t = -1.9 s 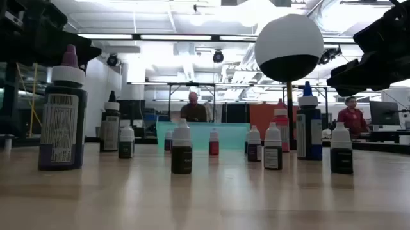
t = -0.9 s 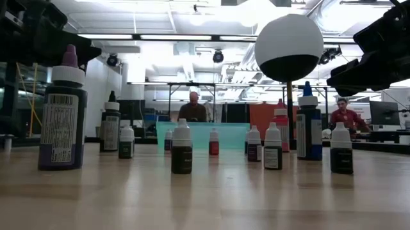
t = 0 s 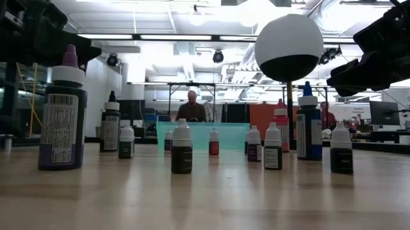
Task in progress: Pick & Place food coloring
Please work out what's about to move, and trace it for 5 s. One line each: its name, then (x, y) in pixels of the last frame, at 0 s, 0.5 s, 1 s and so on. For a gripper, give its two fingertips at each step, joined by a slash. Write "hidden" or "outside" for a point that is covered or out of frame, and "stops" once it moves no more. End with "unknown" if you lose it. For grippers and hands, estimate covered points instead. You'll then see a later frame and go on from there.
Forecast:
robot's left gripper: (99, 56)/(89, 49) (99, 56)/(89, 48) (99, 56)/(89, 48) (99, 56)/(89, 49) (103, 58)/(96, 51) (111, 33)/(106, 26) (113, 30)/(106, 19) (109, 72)/(97, 60) (118, 92)/(111, 86) (119, 104)/(112, 100) (117, 111)/(109, 110)

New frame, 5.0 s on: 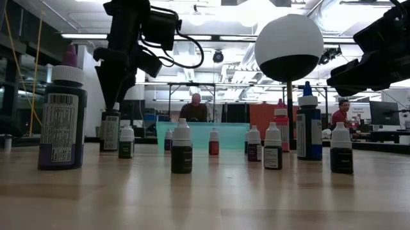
large bottle with black nozzle: (111, 123) (111, 123) (111, 123) (121, 107) (139, 82) (170, 68) (203, 85) (197, 102) (182, 117) (175, 125) (174, 127)
robot's left gripper: (117, 111)/(109, 110) (114, 111)/(109, 109) (111, 110)/(108, 109) (113, 109)/(110, 108) (133, 72)/(131, 69) (164, 54)/(164, 51) (196, 75)/(199, 73) (185, 99)/(189, 99) (174, 109)/(178, 109) (170, 115)/(174, 115) (171, 117)/(175, 118)

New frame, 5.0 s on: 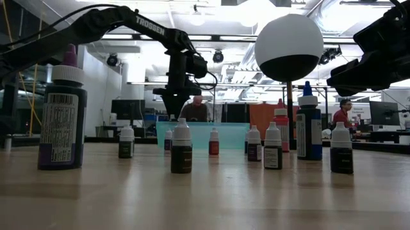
robot's left gripper: (171, 117)/(175, 118) (170, 117)/(176, 118) (171, 114)/(177, 115) (179, 90)/(185, 89) (168, 40)/(170, 34) (110, 36)/(104, 26) (73, 75)/(58, 64) (50, 47)/(18, 23) (81, 37)/(48, 16) (111, 58)/(82, 39) (99, 66)/(70, 42)

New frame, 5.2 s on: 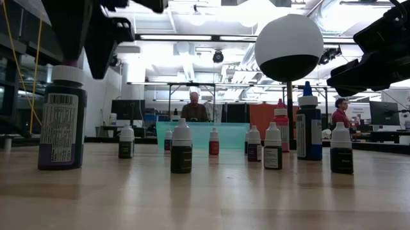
large bottle with purple nozzle: (65, 111) (63, 111) (63, 111) (63, 111) (63, 110) (69, 91) (95, 31) (129, 50) (162, 69) (181, 94) (176, 118)
robot's left gripper: (97, 80)/(70, 62) (84, 85)/(51, 69) (78, 90)/(39, 71) (73, 88)/(47, 75) (69, 84)/(54, 77) (73, 68)/(60, 61) outside (162, 23)/(163, 16) (174, 54)/(176, 51) (177, 83)/(180, 82) (174, 104)/(178, 104)

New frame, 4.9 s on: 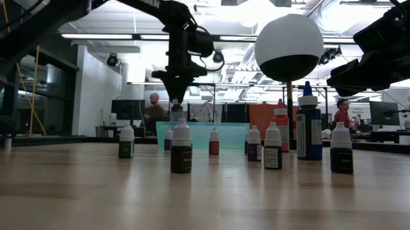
large bottle with purple nozzle: (176, 117) (173, 124) (174, 126) (174, 127) (175, 127) stops
robot's left gripper: (174, 103)/(178, 103) (170, 113)/(175, 113) (171, 115)/(176, 116) (171, 116)/(177, 116) (170, 116)/(179, 116) (180, 106)/(187, 106) (184, 87)/(191, 87) (186, 65)/(191, 62) (184, 42)/(185, 37) (136, 86)/(133, 80) (131, 118)/(128, 116)

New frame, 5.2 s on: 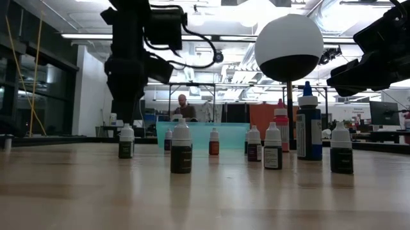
small white-capped dropper bottle: (129, 141) (129, 141) (129, 141) (131, 135) (142, 118) (169, 95) (181, 102) hidden hidden hidden hidden
robot's left gripper: (131, 127)/(127, 127) (132, 135)/(128, 136) (131, 136)/(129, 137) (131, 136)/(130, 136) (140, 113)/(139, 113) (172, 81)/(173, 80) (179, 105)/(181, 105) (179, 122)/(181, 122) (175, 130)/(177, 131) (173, 130)/(175, 131) (171, 130)/(178, 131)

